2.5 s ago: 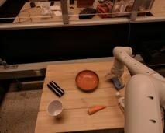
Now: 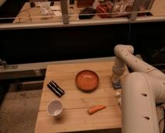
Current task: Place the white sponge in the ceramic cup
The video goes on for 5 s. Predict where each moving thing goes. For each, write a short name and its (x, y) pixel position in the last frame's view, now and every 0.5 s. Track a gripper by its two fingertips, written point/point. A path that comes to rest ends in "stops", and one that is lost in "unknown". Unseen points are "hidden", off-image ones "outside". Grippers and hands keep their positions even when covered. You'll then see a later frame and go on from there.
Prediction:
robot's right gripper: (115, 84)/(114, 83) (115, 82)/(114, 82) (117, 83)/(111, 80) (122, 85)/(108, 78) (123, 84)/(107, 79) (125, 83)/(108, 80) (124, 82)/(109, 80) (123, 83)/(108, 82) (124, 84)/(109, 84) (123, 86)/(109, 86) (120, 86)/(110, 86)

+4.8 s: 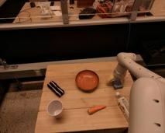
blue-grey sponge: (117, 83) (116, 82) (114, 80) (113, 78) (111, 77) (108, 78) (104, 79) (99, 82) (94, 85) (89, 88) (83, 90)
robot's right gripper: (122, 86)/(109, 86) (117, 86)/(112, 86) (116, 82)/(115, 82) (114, 80)/(113, 80) (112, 80)/(111, 80) (109, 80)/(108, 80) (105, 81)/(104, 81) (102, 83)/(101, 83) (96, 85)/(95, 85) (90, 87)/(89, 88) (82, 90)/(80, 90)

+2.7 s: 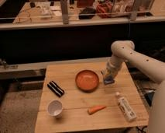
blue-grey sponge: (108, 78) (102, 81) (97, 83) (92, 86) (86, 89) (81, 91) (76, 94) (71, 97) (65, 99) (60, 102) (55, 105)
robot's right gripper: (108, 80)/(107, 81) (104, 82)/(103, 82) (99, 84)/(98, 84) (93, 85)/(92, 86) (86, 88)/(85, 89) (79, 91)/(78, 91) (67, 94)/(66, 95) (59, 97)/(58, 98) (53, 100)/(52, 101) (52, 102)/(51, 103) (52, 104)/(51, 105)

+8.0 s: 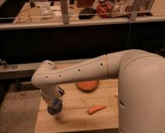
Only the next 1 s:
robot's right gripper: (53, 105)/(52, 106) (53, 104)/(52, 105) (54, 102)/(46, 110)

